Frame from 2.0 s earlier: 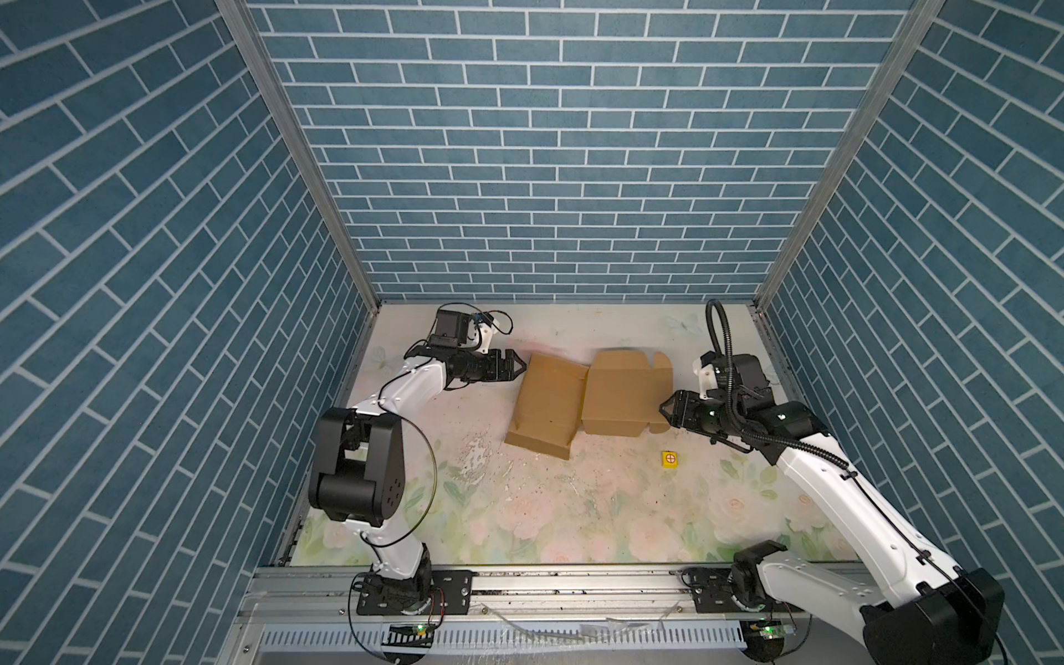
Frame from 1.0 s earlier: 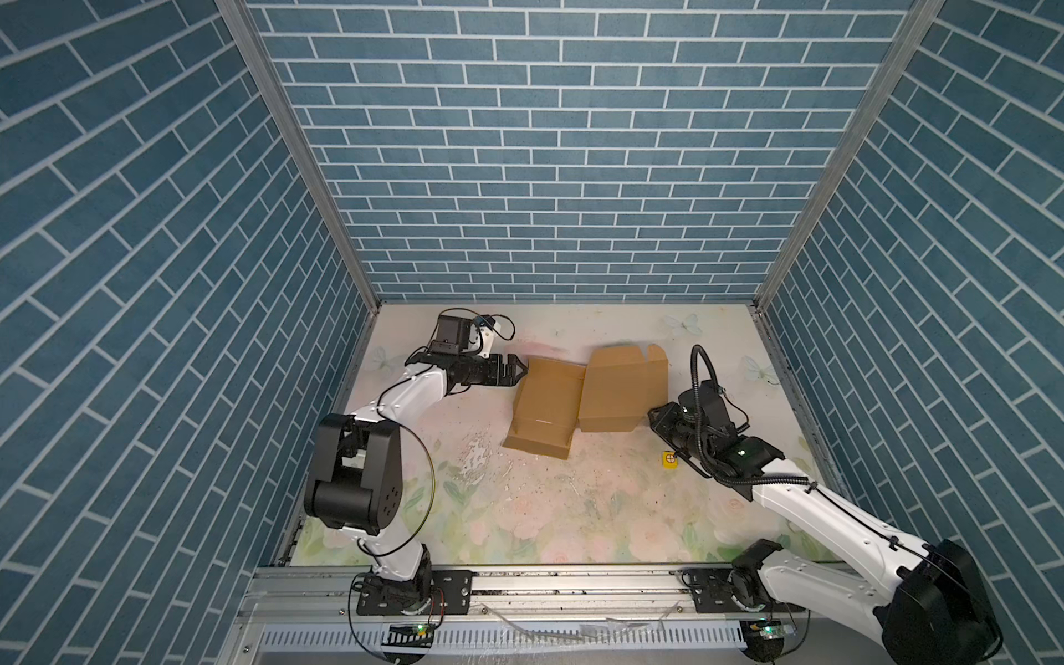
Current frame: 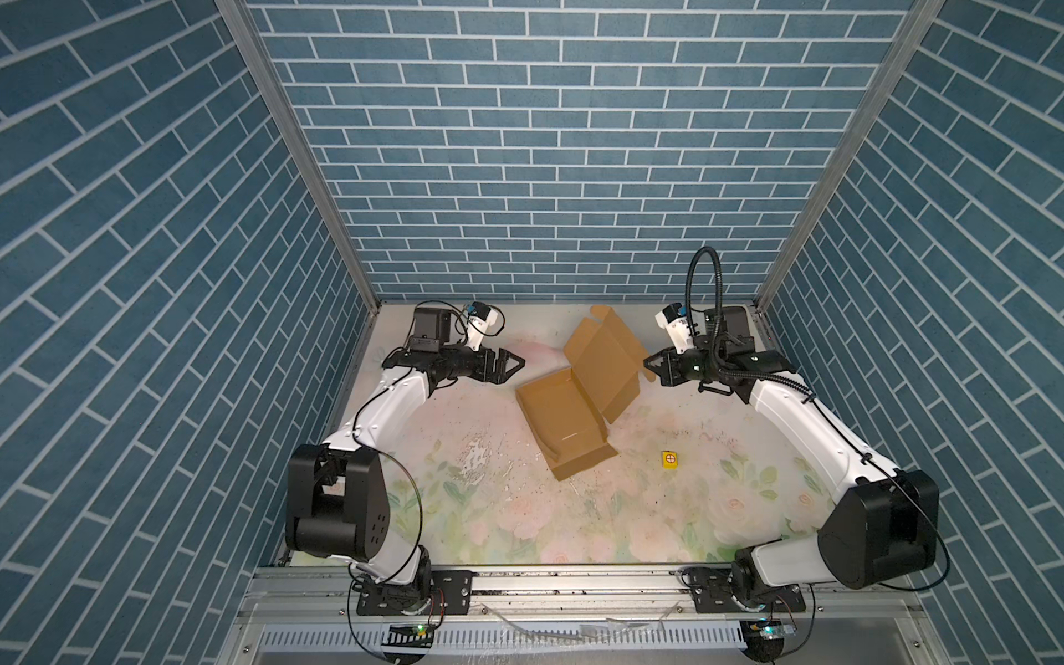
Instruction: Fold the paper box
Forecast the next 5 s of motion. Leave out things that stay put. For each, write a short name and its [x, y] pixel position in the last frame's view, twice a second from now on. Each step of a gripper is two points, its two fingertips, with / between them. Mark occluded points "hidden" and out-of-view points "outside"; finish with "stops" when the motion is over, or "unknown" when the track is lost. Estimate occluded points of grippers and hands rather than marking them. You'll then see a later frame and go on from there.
brown cardboard box: [583, 392] [580, 379] [585, 403] [586, 418] [580, 419] [574, 420] [567, 419] [560, 411] [557, 401] [556, 391] [556, 390]
left gripper: [525, 361]/[524, 364] [530, 361]/[529, 366] [531, 344]/[536, 367] [531, 339]/[538, 369] [528, 351]/[533, 371] [525, 363]/[528, 374] [521, 369]/[522, 374] [512, 362]/[512, 367] [507, 357]/[507, 362] stops
right gripper: [645, 361]/[645, 366] [628, 347]/[630, 351] [618, 335]/[623, 357] [615, 332]/[621, 364] [623, 342]/[627, 372] [632, 353]/[633, 381] [635, 370]/[639, 396] [625, 391]/[630, 409] [598, 366]/[600, 371] [593, 382]/[594, 387] [593, 373]/[594, 378]

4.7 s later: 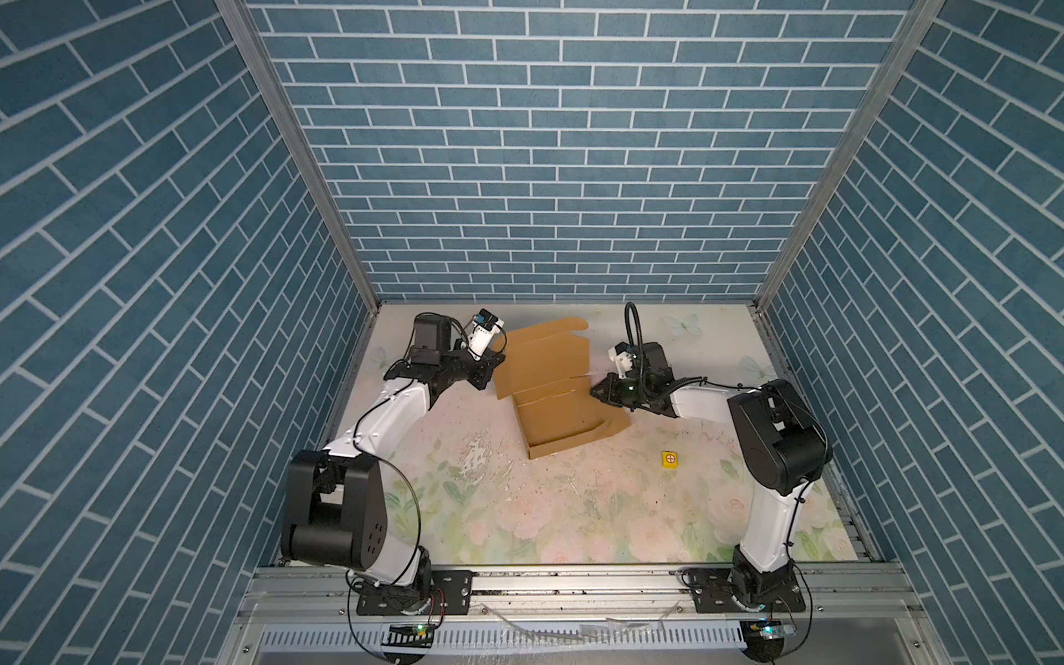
right gripper: [590, 389]/[592, 394] [595, 362]/[595, 367] [585, 387]/[587, 392] [578, 393]/[580, 398] [573, 392]/[575, 397] [569, 391]/[570, 396] [572, 389]/[574, 394] [593, 401]/[595, 406] [601, 436]/[602, 441] [585, 426]/[587, 431] [573, 427]/[575, 432]

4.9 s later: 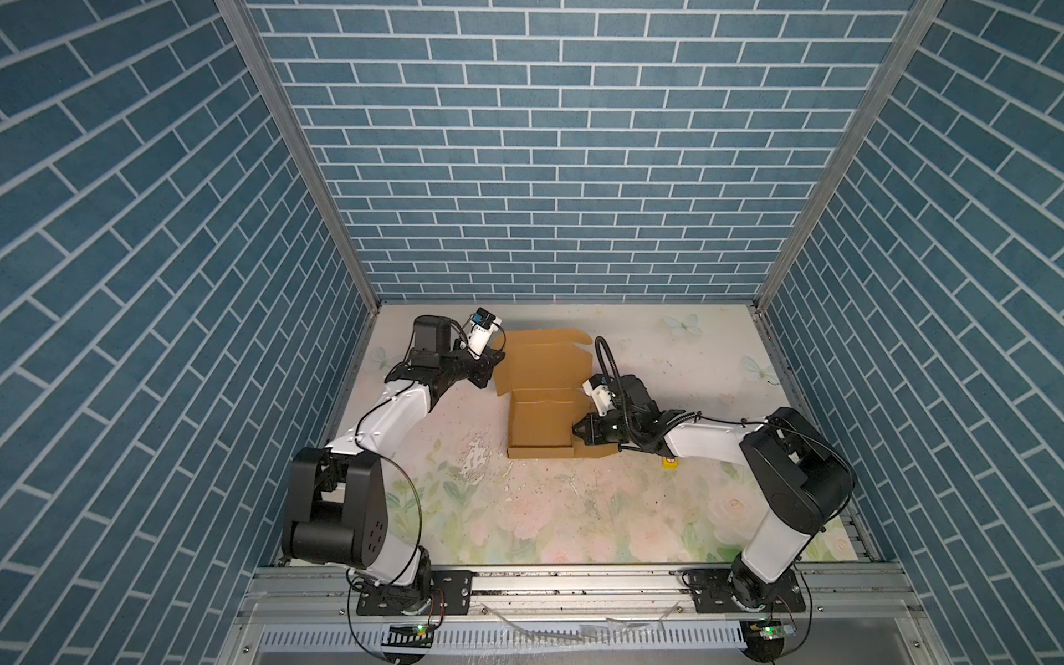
left gripper: [504, 352]/[504, 357] [504, 352]/[504, 357] [504, 352]/[504, 357] [500, 371]/[499, 376] [495, 394]/[494, 399] [514, 401]/[514, 406] [524, 392]/[524, 397] [527, 387]/[527, 392] [531, 392]/[531, 397] stops
right gripper: [572, 427]/[574, 432] [579, 424]/[580, 429] [586, 421]/[587, 426] [595, 408]/[598, 419] [605, 392]/[610, 411] [600, 382]/[602, 398] [598, 377]/[600, 390] [595, 381]/[597, 391] [588, 386]/[591, 395] stops

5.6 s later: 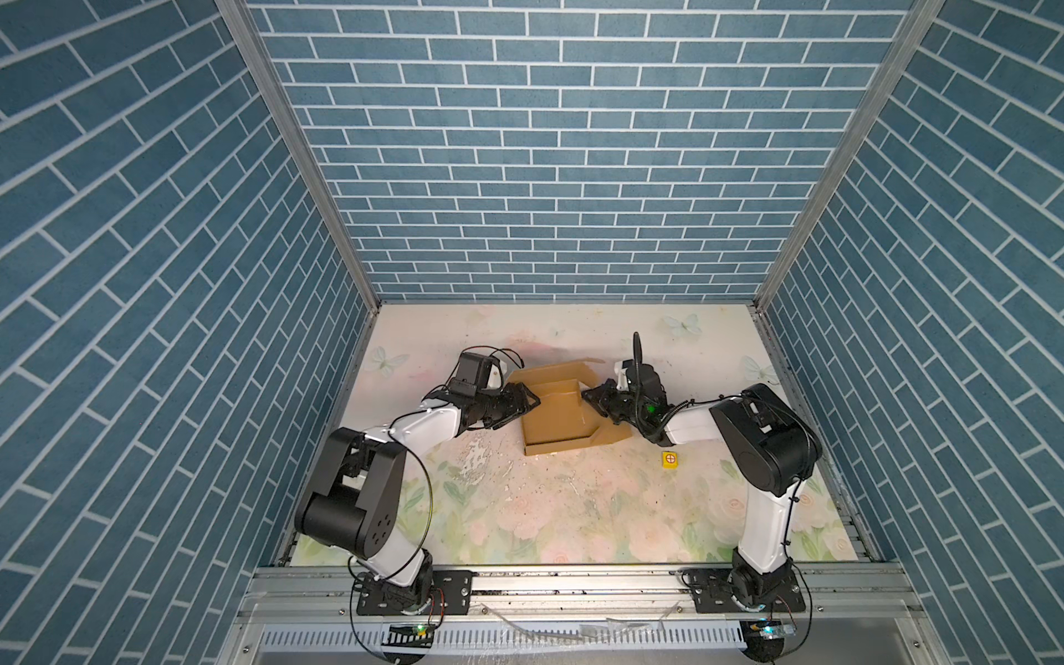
brown cardboard box: [567, 407] [565, 402] [569, 404] [571, 405] [569, 405] [561, 401] [557, 394] [554, 388] stops
left gripper: [539, 399]/[539, 404] [542, 399]/[542, 404] [540, 399]/[540, 404] [540, 399]/[540, 404] [540, 398]/[540, 403] [539, 394]/[538, 399] [530, 385]/[530, 390] [517, 371]/[516, 376] [504, 357]/[502, 362] [508, 354]/[507, 358] [513, 350]/[511, 354]
right gripper: [582, 391]/[583, 396] [575, 391]/[577, 396] [590, 387]/[592, 392] [612, 398]/[613, 403] [616, 408]/[618, 413] stops

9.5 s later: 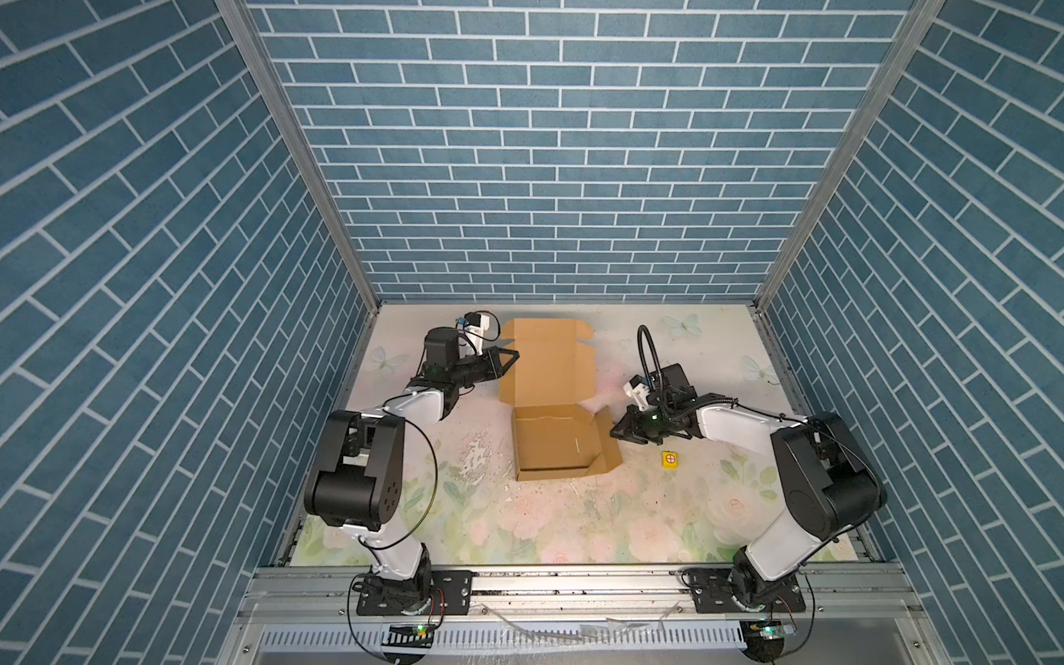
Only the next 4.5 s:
right gripper: [609, 432]/[610, 436] [609, 412]/[610, 416] [598, 412]/[600, 416] [592, 413]/[593, 418] [595, 415]/[597, 420] [607, 416]/[609, 421] [609, 415]/[611, 420] [617, 411]/[619, 416] [620, 421]/[623, 425] [628, 423]/[630, 426]

